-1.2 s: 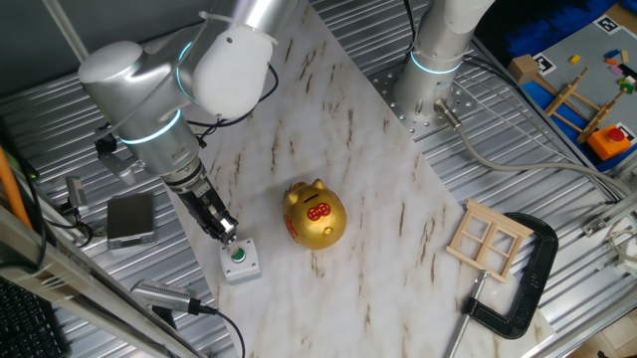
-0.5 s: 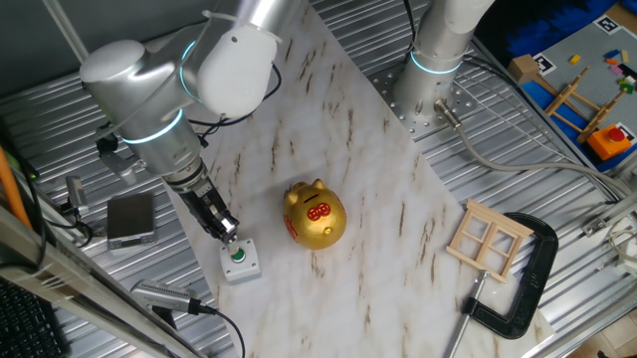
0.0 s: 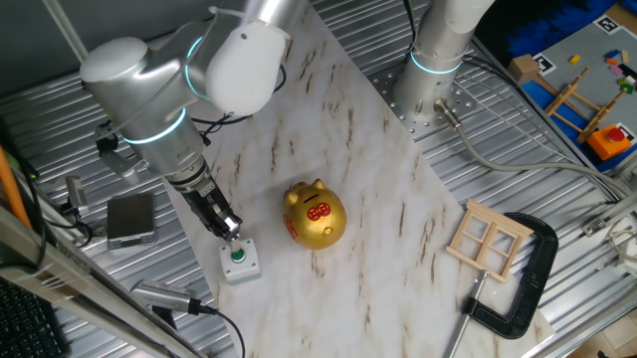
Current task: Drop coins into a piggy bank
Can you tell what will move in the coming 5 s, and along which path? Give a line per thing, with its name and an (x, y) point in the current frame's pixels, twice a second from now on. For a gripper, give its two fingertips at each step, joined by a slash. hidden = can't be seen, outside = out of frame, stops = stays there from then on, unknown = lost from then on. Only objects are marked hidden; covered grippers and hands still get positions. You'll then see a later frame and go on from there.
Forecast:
small metal coin: (234, 243) (237, 226) (240, 214) (242, 208) (244, 204) (243, 205) (249, 202) (265, 195) (282, 192) (293, 190) (302, 191)
gripper: (236, 245)/(236, 245) (239, 228)/(239, 227) (242, 213)/(241, 213) (244, 205)/(244, 204) (244, 205)/(244, 205) (245, 204)/(245, 204) (245, 204)/(245, 203) (266, 193)/(266, 192) (282, 192)/(282, 191) (292, 191)/(291, 190) (300, 192)/(300, 192)

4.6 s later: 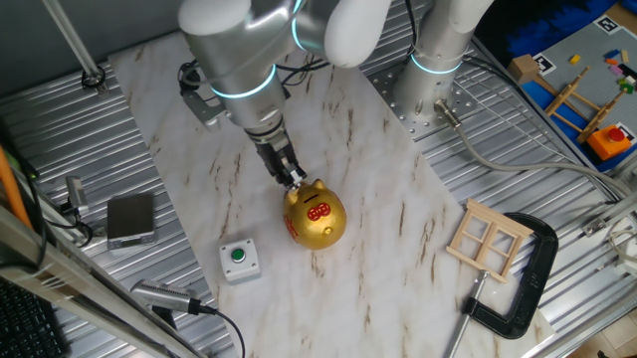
small metal coin: (295, 189) (304, 192) (308, 193) (312, 194) (313, 197) (312, 195) (302, 194) (279, 194) (271, 193) (270, 194) (259, 182)
gripper: (294, 190)/(293, 190) (302, 192)/(301, 192) (308, 194)/(308, 194) (310, 194)/(310, 194) (310, 198)/(308, 195) (311, 198)/(306, 193) (296, 197)/(295, 196) (273, 197)/(273, 197) (269, 195)/(269, 195) (268, 196)/(268, 196) (257, 183)/(257, 183)

